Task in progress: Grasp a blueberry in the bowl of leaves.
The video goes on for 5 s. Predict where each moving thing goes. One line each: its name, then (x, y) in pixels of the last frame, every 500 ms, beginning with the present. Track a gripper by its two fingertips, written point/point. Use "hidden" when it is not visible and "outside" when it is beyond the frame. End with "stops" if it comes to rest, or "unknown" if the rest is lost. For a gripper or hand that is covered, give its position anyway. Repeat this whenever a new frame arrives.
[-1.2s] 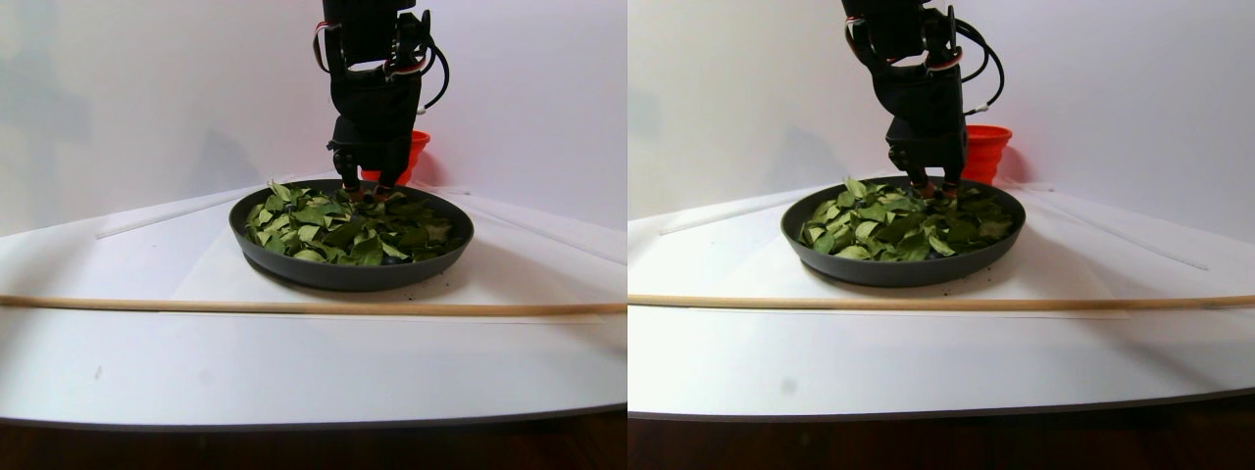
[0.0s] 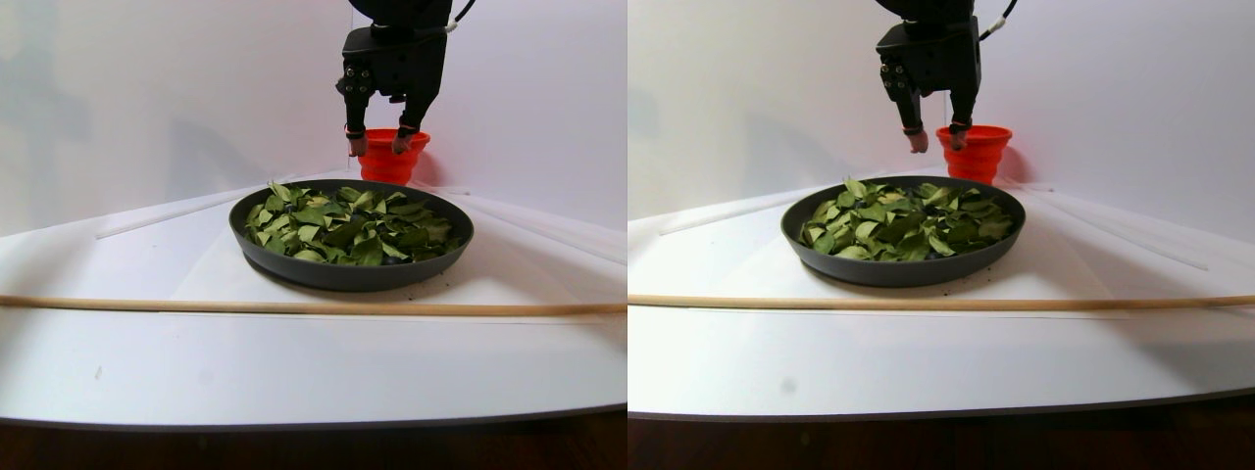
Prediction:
black robot gripper: (359, 155)/(398, 151) (352, 165)/(392, 162) (347, 176)/(388, 175) (346, 192)/(387, 191) (343, 200)/(383, 200) (340, 209)/(378, 208) (340, 217)/(376, 215) stops

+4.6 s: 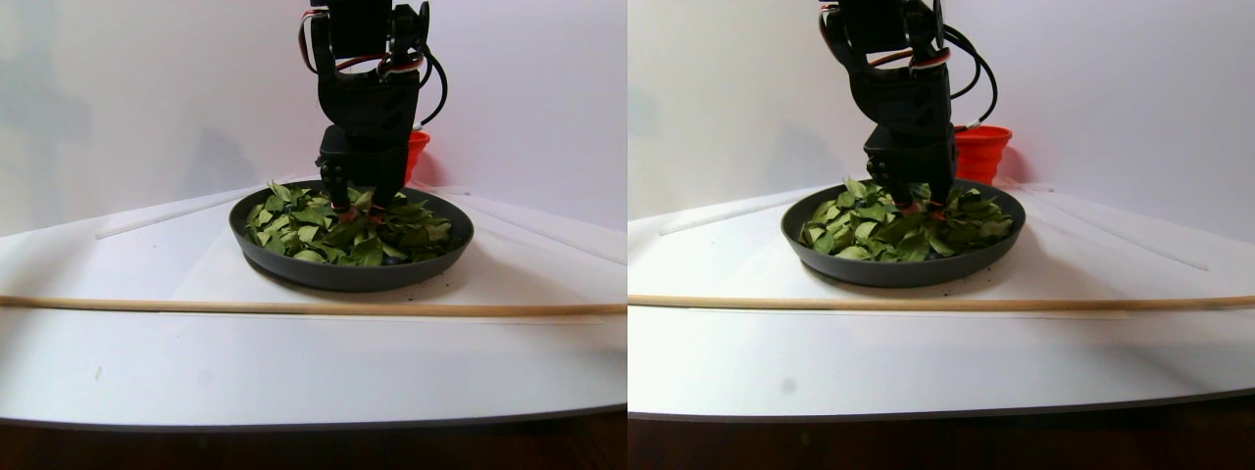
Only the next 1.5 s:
black robot gripper: (347, 221)/(374, 219) (347, 217)/(374, 215) (347, 201)/(373, 198) (347, 192)/(373, 188)

